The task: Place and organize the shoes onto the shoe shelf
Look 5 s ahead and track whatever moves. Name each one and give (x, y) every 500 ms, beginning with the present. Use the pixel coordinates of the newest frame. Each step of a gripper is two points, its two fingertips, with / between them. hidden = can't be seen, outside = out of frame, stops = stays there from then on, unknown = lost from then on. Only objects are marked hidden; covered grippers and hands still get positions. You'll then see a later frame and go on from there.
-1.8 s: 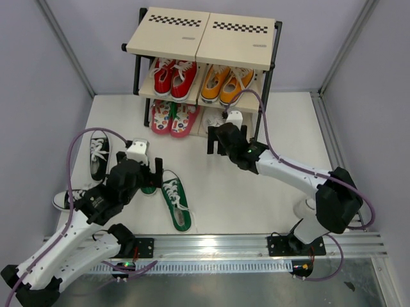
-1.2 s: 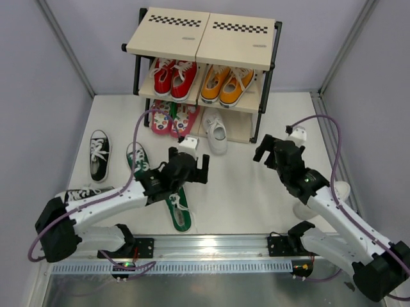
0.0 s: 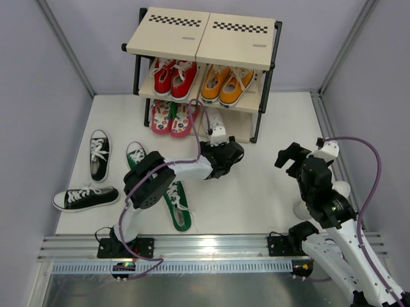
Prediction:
white sneaker: (215, 129) (215, 129) (214, 127) (214, 126) (213, 125) (213, 124) (213, 123) (213, 123) (213, 120) stops
robot's left gripper: (207, 152)/(227, 149) (211, 148)/(226, 146) (208, 145)/(222, 144) (205, 142)/(219, 143) (205, 139)/(219, 141) (205, 140)/(219, 141) (203, 140)/(218, 141) (204, 139)/(217, 140) (204, 136)/(217, 137) stops
robot's right gripper: (281, 152)/(303, 161) (282, 152)/(304, 161) (279, 152)/(301, 161) (277, 152)/(299, 161) (275, 153)/(297, 162) (274, 154)/(296, 162) (273, 154)/(295, 163) (271, 154)/(292, 163) (270, 154)/(291, 163) (268, 154)/(289, 162) (267, 155)/(288, 163)

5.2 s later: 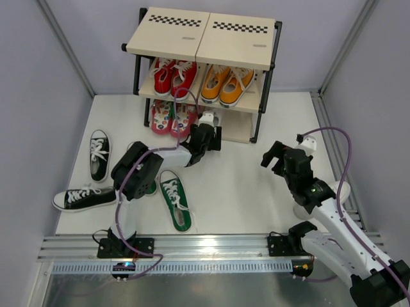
white sneaker: (322, 200) (322, 200) (322, 200) (322, 200) (322, 200) (322, 200) (322, 200) (322, 200) (322, 200) (322, 200) (310, 188)
robot's left gripper: (202, 138)/(218, 139) (204, 138)/(215, 139) (204, 134)/(215, 135) (204, 136)/(217, 137) (206, 138)/(213, 139) (206, 135)/(213, 136) (208, 133)/(215, 134) (199, 149)/(213, 149) (190, 166)/(205, 165) (186, 165)/(201, 165) (185, 167)/(200, 167)
robot's right gripper: (265, 155)/(286, 163) (263, 155)/(284, 163) (263, 155)/(283, 163) (262, 155)/(283, 163) (262, 155)/(282, 163) (262, 155)/(282, 164) (262, 155)/(282, 164) (269, 166)/(289, 177) (291, 183)/(310, 199) (299, 185)/(315, 203) (308, 198)/(311, 200)

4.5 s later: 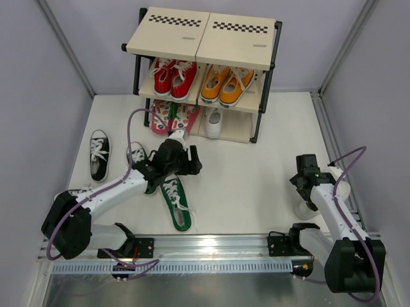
white sneaker: (322, 200) (309, 187) (296, 174) (259, 169) (242, 157) (239, 143) (235, 135) (232, 132) stops
robot's left gripper: (186, 165)/(201, 165) (184, 167)/(199, 167) (183, 167)/(198, 167) (177, 169)/(192, 168) (173, 171)/(188, 170) (170, 173)/(186, 172) (169, 172)/(185, 172) stops
robot's right gripper: (300, 186)/(315, 205) (309, 198)/(310, 199) (285, 178)/(286, 179) (249, 182)/(250, 182) (239, 166)/(239, 166) (231, 150)/(232, 150) (229, 143)/(229, 143) (227, 139)/(228, 139) (223, 139)/(229, 139) (218, 144)/(236, 144) (226, 159)/(246, 160)

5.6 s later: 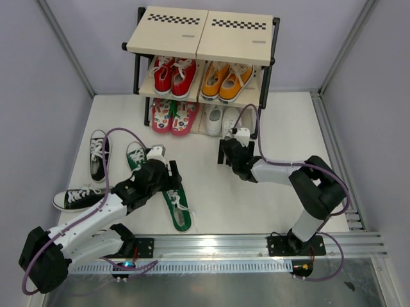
white sneaker: (231, 133) (232, 130) (233, 124) (234, 120) (234, 117) stops
robot's right gripper: (223, 154)/(243, 155) (223, 155)/(237, 155) (223, 148)/(236, 148) (227, 143)/(239, 143) (229, 137)/(238, 137) (229, 133)/(235, 133) (227, 131)/(233, 131) (225, 133)/(235, 133) (231, 137)/(233, 137) (230, 132)/(232, 132) (229, 132)/(232, 132)

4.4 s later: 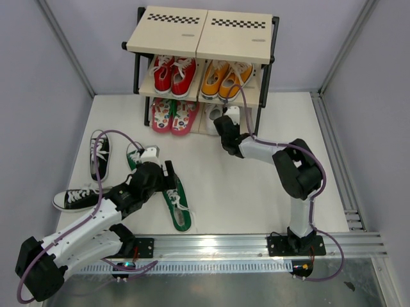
robot's left gripper: (158, 177)/(176, 176) (158, 177)/(176, 176) (157, 177)/(176, 176) (148, 171)/(169, 166) (131, 137)/(150, 126) (122, 101)/(140, 93) (125, 87)/(139, 82) (131, 77)/(141, 73) (135, 80)/(142, 78) (137, 81)/(141, 81) (134, 93)/(138, 92)
robot's right gripper: (231, 134)/(232, 134) (230, 132)/(232, 132) (229, 142)/(237, 142) (232, 152)/(254, 151) (260, 133)/(282, 138) (265, 109)/(288, 115) (266, 106)/(290, 111) (267, 106)/(291, 112) (268, 108)/(292, 114) (270, 110)/(293, 117) (271, 112)/(295, 119)

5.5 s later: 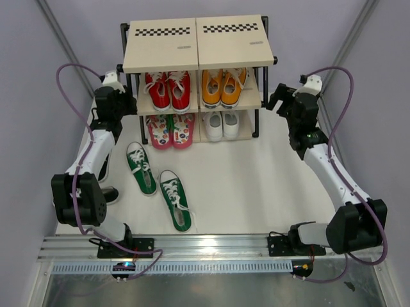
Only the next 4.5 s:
white sneaker: (230, 120) (230, 120) (230, 120) (231, 123) (232, 126) stops
robot's left gripper: (132, 101)/(136, 100) (132, 102)/(136, 101) (133, 103)/(136, 102) (133, 104)/(136, 104) (133, 106)/(136, 105) (121, 112)/(139, 108) (122, 156)/(138, 149) (127, 178)/(141, 169) (122, 177)/(139, 167) (124, 175)/(140, 167)
robot's right gripper: (272, 96)/(294, 102) (261, 87)/(280, 90) (264, 85)/(273, 86) (266, 87)/(269, 88) (268, 95)/(272, 95) (269, 103)/(290, 105) (255, 139)/(274, 138) (201, 196)/(218, 187) (175, 209)/(190, 200) (179, 208)/(191, 201)

